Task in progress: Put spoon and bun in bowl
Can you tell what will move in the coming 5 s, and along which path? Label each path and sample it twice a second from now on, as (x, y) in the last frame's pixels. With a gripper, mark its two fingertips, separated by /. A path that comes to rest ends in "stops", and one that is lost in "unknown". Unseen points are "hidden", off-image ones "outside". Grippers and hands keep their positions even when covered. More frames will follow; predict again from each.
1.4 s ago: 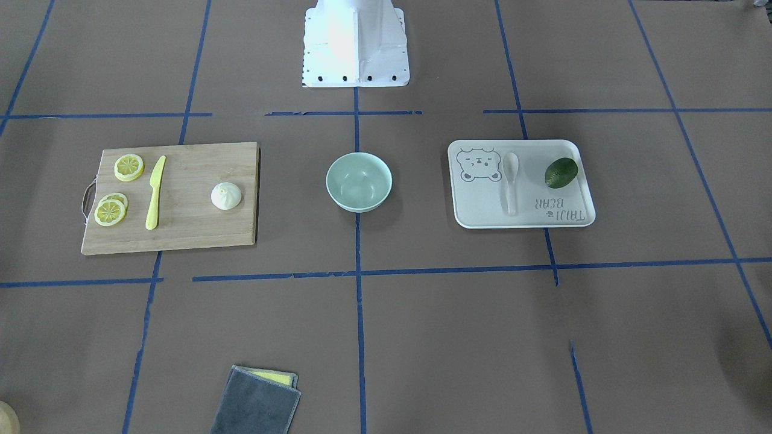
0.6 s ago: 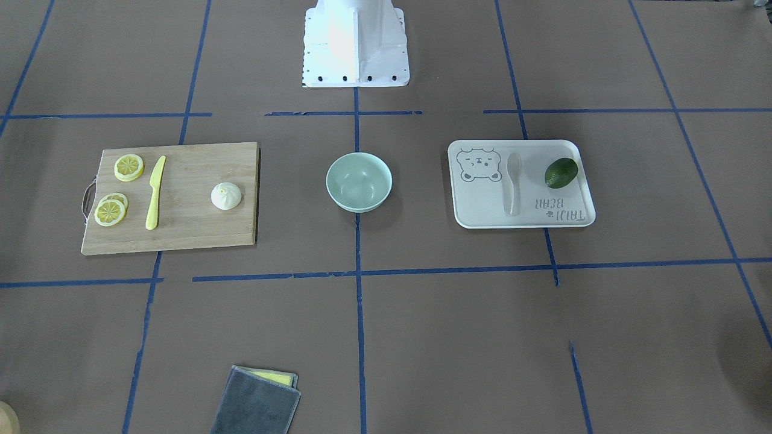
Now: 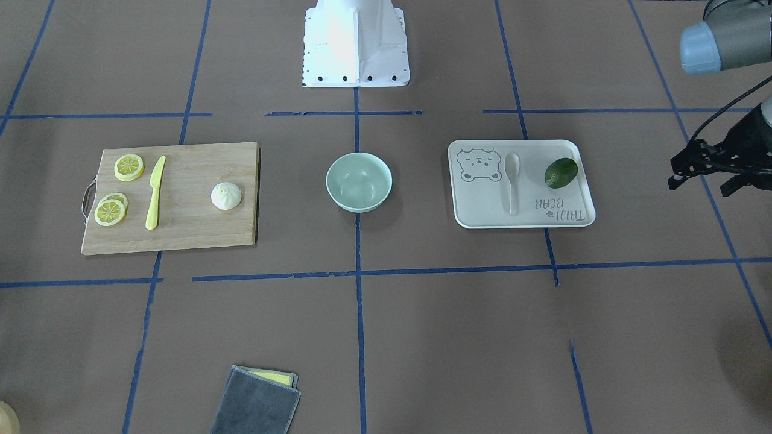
white spoon: (511, 181) (511, 181) (511, 181) (511, 181) (511, 181) (511, 181) (511, 181) (511, 181) (511, 177) (510, 170) (485, 170)
robot's left gripper: (722, 193)/(673, 187) (644, 197)/(599, 193) (573, 193)/(531, 193) (539, 197)/(503, 196) (533, 202)/(501, 202) (528, 202)/(502, 202) (525, 199)/(500, 199) (522, 199)/(501, 199) (516, 199)/(506, 199) (513, 188)/(506, 188) (496, 186)/(488, 186)
robot's right gripper: outside outside outside outside outside outside outside outside outside outside (78, 207)/(29, 206)

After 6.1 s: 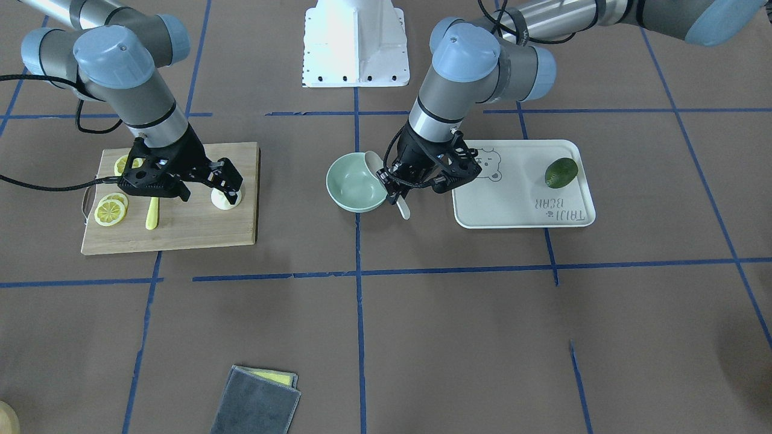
white spoon: (386, 182) (383, 181) (379, 180) (376, 181) (370, 189) (364, 197) stops
round white bun: (226, 195) (226, 195) (226, 195) (226, 195) (225, 196) (224, 196) (256, 187) (295, 178) (345, 172) (355, 177) (364, 183)
robot's left gripper: (398, 201)/(391, 204) (389, 198)/(382, 201) (387, 198)/(380, 200) (387, 199)/(380, 202) (373, 202)/(366, 204) (373, 202)/(365, 205) (406, 187)/(367, 196) (491, 191)/(446, 197) (580, 206)/(530, 211) (623, 209)/(571, 213) (669, 213)/(613, 216)
robot's right gripper: (233, 200)/(190, 198) (245, 192)/(203, 190) (246, 195)/(210, 192) (235, 195)/(224, 194) (230, 193)/(224, 193) (226, 194)/(221, 194) (241, 189)/(237, 189) (296, 172)/(292, 173) (346, 168)/(342, 169) (365, 168)/(340, 171) (374, 163)/(332, 168)

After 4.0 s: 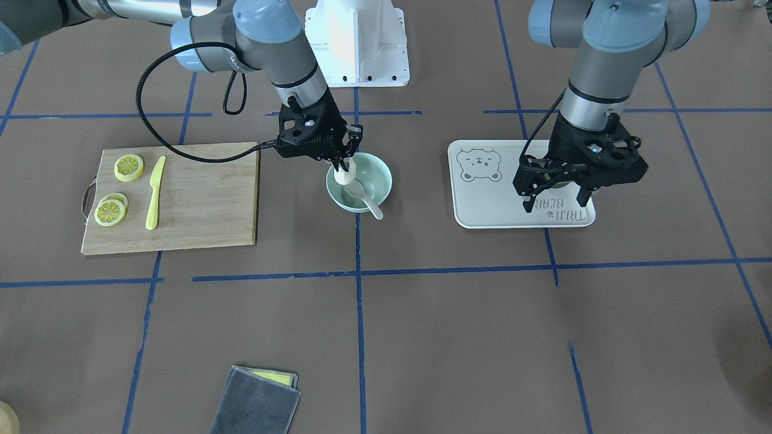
round white bun: (345, 172) (355, 177) (364, 183) (373, 187) stops
robot's left gripper: (580, 206)/(530, 211) (623, 209)/(571, 213) (669, 213)/(613, 216) (747, 215)/(685, 212) outside outside outside outside outside stops
robot's right gripper: (346, 168)/(342, 169) (365, 168)/(340, 171) (374, 163)/(332, 168) (342, 168)/(298, 173) (244, 182)/(195, 188) (85, 188)/(29, 199) outside outside outside outside outside

